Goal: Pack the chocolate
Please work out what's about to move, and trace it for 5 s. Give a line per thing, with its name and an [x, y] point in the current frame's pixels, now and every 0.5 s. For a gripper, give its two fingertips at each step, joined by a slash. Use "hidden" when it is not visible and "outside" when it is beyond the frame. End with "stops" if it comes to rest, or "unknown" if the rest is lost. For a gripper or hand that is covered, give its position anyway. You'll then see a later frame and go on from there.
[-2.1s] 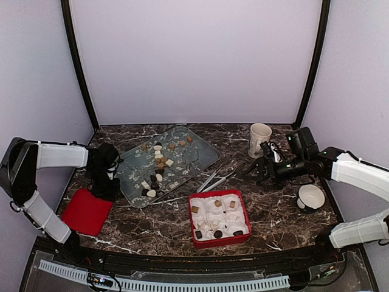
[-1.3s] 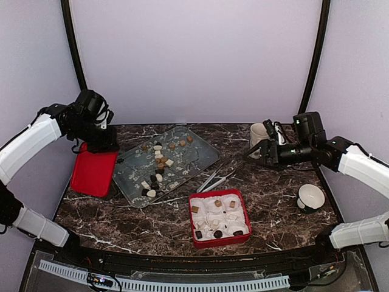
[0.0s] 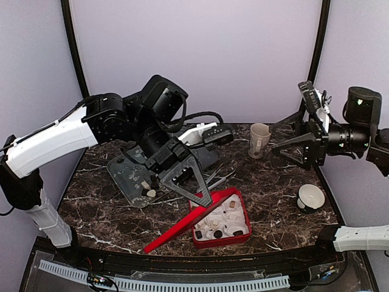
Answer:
red square lid: [190, 220] [193, 220] [190, 224] [191, 227] [195, 216] [207, 184] [206, 197] [211, 208] [217, 210] [218, 214] [220, 212]
robot's left gripper: [208, 203]/[208, 203] [213, 205]/[213, 205] [213, 206]/[213, 206] [213, 210]/[213, 210] [212, 185]/[210, 182] [154, 133]/[161, 128] [157, 179]/[168, 177] [155, 202]/[165, 201] [169, 225]/[180, 225] [179, 225]/[190, 225] [187, 224]/[199, 225]
robot's right gripper: [271, 151]/[268, 131] [232, 210]/[227, 175] [216, 233]/[207, 202] [214, 223]/[209, 208] [216, 222]/[214, 217] [227, 172]/[228, 170] [224, 179]/[225, 180] [225, 190]/[225, 191] [232, 194]/[233, 195] [230, 197]/[231, 199] [235, 194]/[237, 196]

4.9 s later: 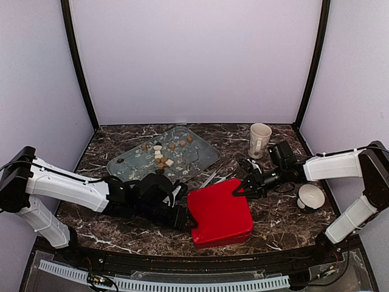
red square lid: [219, 211] [221, 213] [222, 214] [222, 214] [222, 214] [222, 214] [222, 214] [222, 214] [212, 215] [206, 214] [204, 215]
red box of chocolates: [219, 218] [221, 218] [221, 218] [221, 218] [221, 218] [221, 218] [221, 218] [221, 218] [212, 220] [206, 219] [204, 220]
robot's left gripper: [185, 225]/[197, 225] [192, 225]/[203, 226] [193, 225]/[205, 226] [185, 216]/[198, 216] [181, 206]/[195, 210] [172, 217]/[184, 229] [209, 227]/[216, 249] [218, 226]/[223, 246] [204, 223]/[209, 240] [178, 216]/[184, 234] [163, 218]/[172, 234]
robot's right gripper: [234, 194]/[234, 195] [239, 189]/[244, 195] [243, 206]/[252, 211] [238, 204]/[248, 210] [231, 177]/[245, 181] [219, 190]/[230, 184] [219, 195]/[229, 188] [220, 199]/[228, 192] [220, 201]/[227, 198] [221, 202]/[227, 202] [222, 203]/[227, 203]

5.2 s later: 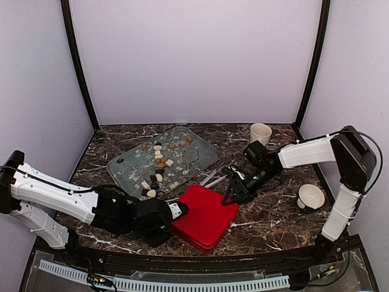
robot's left gripper: [162, 219]/[171, 235] [168, 232]/[176, 250] [196, 234]/[203, 257] [203, 232]/[207, 256] [202, 232]/[206, 254] [203, 231]/[206, 254] [203, 233]/[206, 252] [212, 242]/[215, 260] [218, 211]/[223, 219] [226, 207]/[227, 209] [229, 222]/[230, 222]
robot's right gripper: [223, 204]/[229, 205] [228, 201]/[234, 202] [232, 205]/[237, 205] [233, 207]/[237, 207] [233, 205]/[239, 205] [227, 201]/[231, 201] [230, 206]/[230, 206] [230, 207]/[233, 206] [230, 208]/[233, 207] [230, 210]/[232, 209] [231, 211]/[234, 211]

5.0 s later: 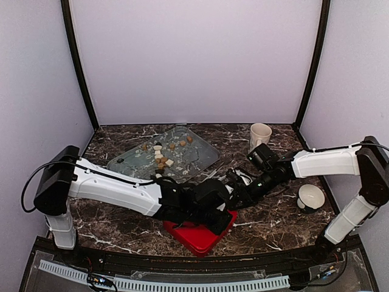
robot's left gripper: [227, 221]/[227, 222] [225, 221]/[226, 221] [206, 230]/[207, 231] [200, 246]/[200, 247] [169, 200]/[172, 201] [163, 220]/[163, 220] [190, 192]/[191, 192] [195, 195]/[196, 195] [173, 195]/[174, 195] [160, 220]/[161, 220] [156, 223]/[161, 224]
robot's right gripper: [231, 211]/[233, 210] [232, 211]/[234, 211] [232, 212]/[235, 212] [232, 213]/[235, 212] [232, 204]/[240, 204] [233, 206]/[239, 206] [233, 207]/[239, 207] [234, 206]/[240, 205] [230, 210]/[232, 209] [229, 215]/[232, 214] [229, 202]/[238, 202]

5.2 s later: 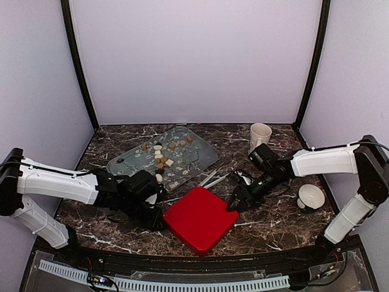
red square lid: [200, 218] [205, 209] [210, 200] [211, 201] [209, 204] [203, 205] stops
red box of chocolates: [200, 222] [205, 214] [209, 206] [211, 207] [208, 209] [203, 210] stops
robot's left gripper: [160, 228]/[165, 228] [175, 216]/[179, 216] [168, 205]/[174, 206] [161, 224]/[167, 225] [176, 231]/[181, 232] [169, 215]/[174, 215] [158, 211]/[164, 212] [172, 211]/[176, 212] [172, 220]/[175, 222] [182, 184]/[185, 185] [179, 188]/[183, 190]
robot's right gripper: [227, 210]/[236, 211] [223, 238]/[232, 238] [226, 219]/[235, 220] [233, 182]/[244, 187] [227, 185]/[239, 187] [221, 212]/[233, 213] [225, 213]/[237, 215] [224, 204]/[230, 204] [223, 220]/[227, 220] [222, 186]/[226, 186] [220, 191]/[225, 191]

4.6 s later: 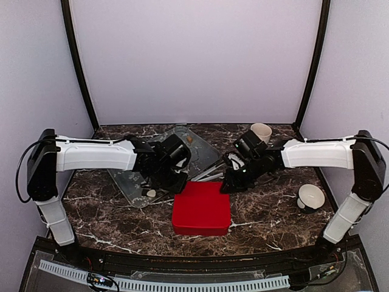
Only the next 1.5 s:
robot's left gripper: [179, 188]/[182, 189] [176, 185]/[183, 187] [146, 152]/[168, 152] [94, 160]/[116, 153]
robot's right gripper: [221, 191]/[225, 191] [219, 186]/[225, 186] [231, 145]/[248, 149] [270, 145]/[287, 153]

